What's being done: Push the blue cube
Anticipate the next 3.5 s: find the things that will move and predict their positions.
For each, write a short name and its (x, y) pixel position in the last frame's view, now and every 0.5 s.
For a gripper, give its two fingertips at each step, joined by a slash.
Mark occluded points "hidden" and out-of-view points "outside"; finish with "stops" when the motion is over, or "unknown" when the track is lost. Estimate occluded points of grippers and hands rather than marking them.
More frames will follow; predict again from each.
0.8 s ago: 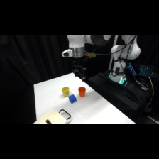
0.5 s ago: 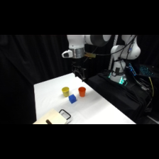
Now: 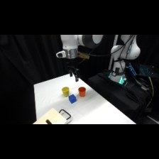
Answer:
black robot gripper: (71, 77)/(77, 81) (71, 82)/(73, 84) (71, 87)/(72, 88) (71, 91)/(71, 92) (72, 96)/(73, 96) (72, 96)/(72, 97) (70, 89)/(72, 91) (69, 81)/(72, 85)

